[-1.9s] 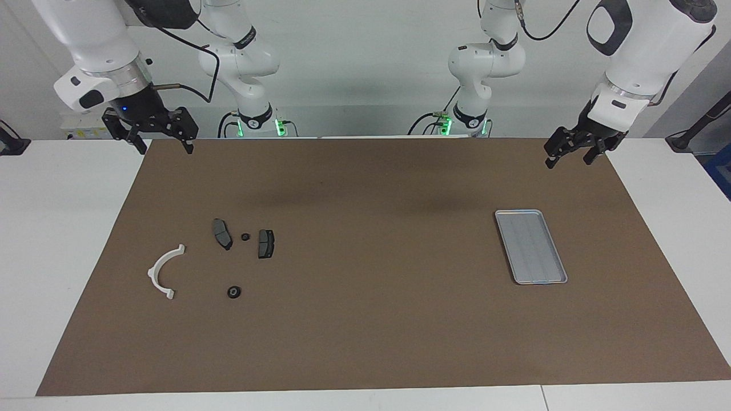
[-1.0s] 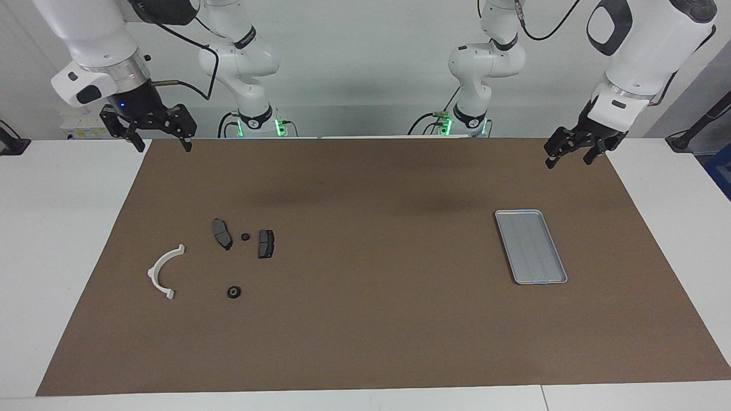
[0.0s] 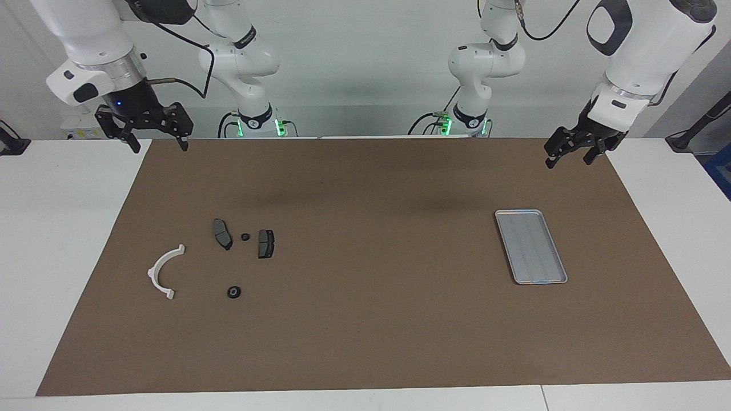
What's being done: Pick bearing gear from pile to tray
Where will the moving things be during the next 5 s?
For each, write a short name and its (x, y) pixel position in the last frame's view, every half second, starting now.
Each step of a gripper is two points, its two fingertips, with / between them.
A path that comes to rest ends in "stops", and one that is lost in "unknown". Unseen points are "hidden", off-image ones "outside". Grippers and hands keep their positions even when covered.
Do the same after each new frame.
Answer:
robot's right gripper: (139, 149)/(183, 148) (159, 158)/(202, 155) (179, 185)/(219, 182) (201, 207)/(238, 204) (213, 230)/(243, 228) (225, 243)/(250, 241) (233, 245)/(257, 243) (234, 239)/(260, 238) (236, 238)/(261, 237) (233, 238)/(259, 237) (229, 239)/(253, 238)

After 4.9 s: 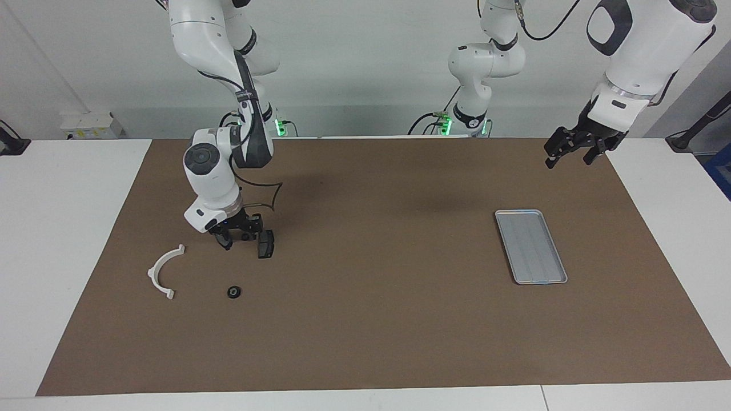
small black bearing gear: (246, 236) (246, 236) (246, 236) (246, 236) (246, 236) (246, 236) (245, 236) (249, 232) (272, 224) (314, 216) (355, 214)
robot's right gripper: (228, 239)/(254, 238) (232, 239)/(254, 238) (234, 240)/(253, 239) (234, 240)/(254, 239) (238, 242)/(251, 241) (241, 242)/(248, 241) (241, 240)/(249, 240) (240, 235)/(248, 235) (271, 226)/(279, 226) (311, 216)/(318, 217) (352, 213)/(360, 214)

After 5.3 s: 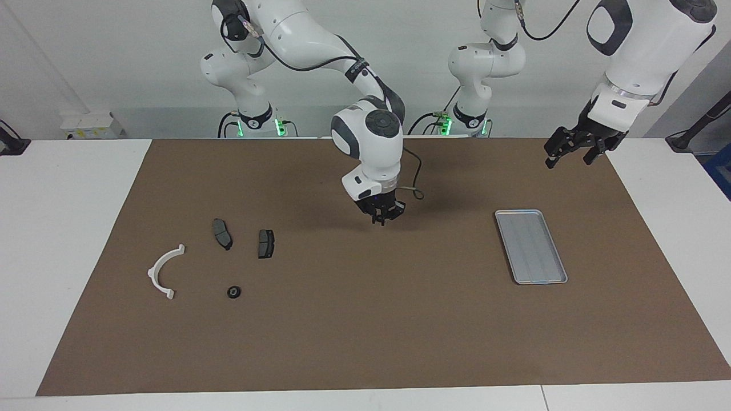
small black bearing gear: (379, 221) (388, 226) (393, 226) stops
robot's left gripper: (552, 165)/(587, 161) (552, 165)/(587, 161) (552, 165)/(587, 161) (552, 165)/(587, 161) (552, 165)/(587, 161) (551, 166)/(583, 158) (511, 171)/(540, 159) (449, 212)/(473, 196) (388, 237)/(410, 221) stops
robot's right gripper: (375, 222)/(382, 224) (385, 228)/(392, 230) (391, 226)/(398, 228) (392, 227)/(399, 229) (382, 224)/(401, 230) (372, 220)/(400, 231) (324, 253)/(357, 258) (273, 276)/(309, 274) (232, 294)/(268, 287) (225, 298)/(260, 291) (217, 298)/(252, 292)

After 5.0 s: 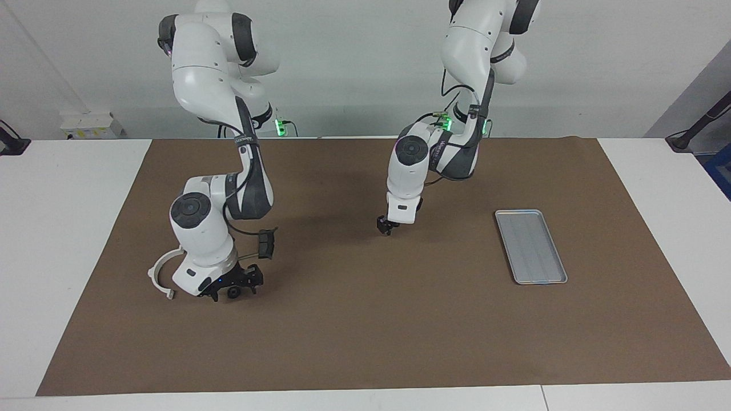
small black bearing gear: (396, 224) (395, 224) (392, 226) (415, 222) (452, 218) (531, 213) (530, 220) (526, 223) (523, 224) stops
large black bearing gear: (234, 292) (234, 292) (234, 292) (234, 292) (233, 292) (231, 292) (232, 292) (268, 280) (326, 258) (366, 239) (385, 229)
robot's left gripper: (387, 234)/(406, 221) (389, 233)/(404, 223) (390, 233)/(402, 225) (394, 231)/(400, 227) (453, 221)/(459, 218) (536, 219)/(542, 216) (530, 225)/(535, 222) (526, 226)/(532, 224) (521, 231)/(527, 228) (517, 234)/(535, 226) (526, 230)/(551, 219)
robot's right gripper: (217, 298)/(252, 292) (219, 297)/(250, 292) (219, 298)/(250, 292) (217, 298)/(245, 293) (218, 297)/(243, 293) (226, 296)/(238, 294) (226, 295)/(239, 293) (259, 282)/(272, 281) (324, 260)/(335, 262) (376, 231)/(388, 232) (383, 230)/(394, 231)

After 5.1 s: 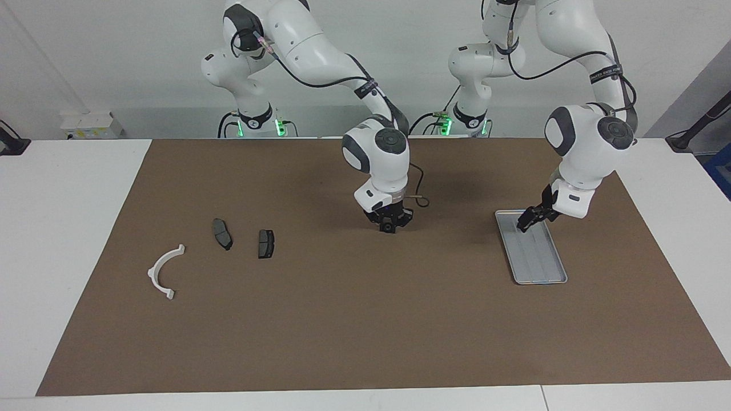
large black bearing gear: (387, 228) (387, 228) (387, 228) (387, 228) (387, 228) (387, 228) (387, 228) (385, 229) (383, 229) (383, 228) (447, 228)
robot's left gripper: (525, 230)/(550, 219) (516, 231)/(541, 220) (482, 231)/(505, 218) (455, 233)/(476, 218) (392, 238)/(412, 220) (374, 234)/(393, 219) (379, 238)/(396, 223) (381, 238)/(395, 227) (381, 238)/(394, 227) (384, 235)/(391, 228) (427, 234)/(434, 227)
robot's right gripper: (383, 230)/(393, 232) (378, 230)/(395, 233) (371, 220)/(402, 226) (335, 235)/(370, 239) (240, 242)/(281, 239) (184, 227)/(227, 227) (158, 202)/(202, 203) (141, 175)/(185, 176) (146, 159)/(190, 159) stops

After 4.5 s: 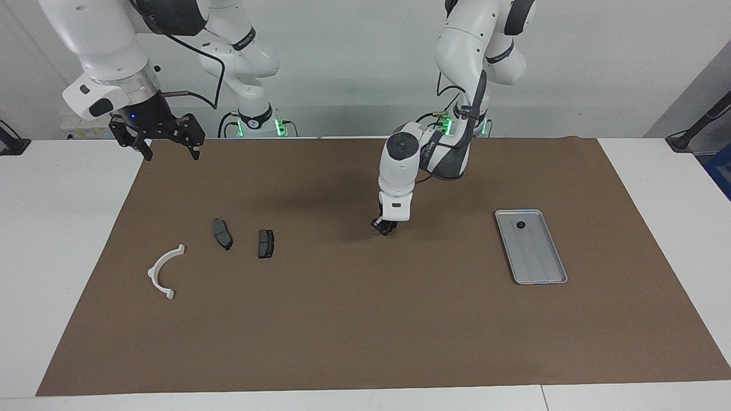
large black bearing gear: (383, 228) (453, 227) (518, 234) (537, 248) (533, 254) stops
robot's left gripper: (384, 234)/(391, 228) (437, 233)/(444, 226) (530, 238)/(539, 232) (537, 254)/(545, 249) (532, 261)/(540, 256) (528, 261)/(539, 254) (542, 244)/(565, 229) (557, 186)/(582, 172) (554, 170)/(581, 157) (559, 174)/(588, 164) (558, 173)/(588, 163)

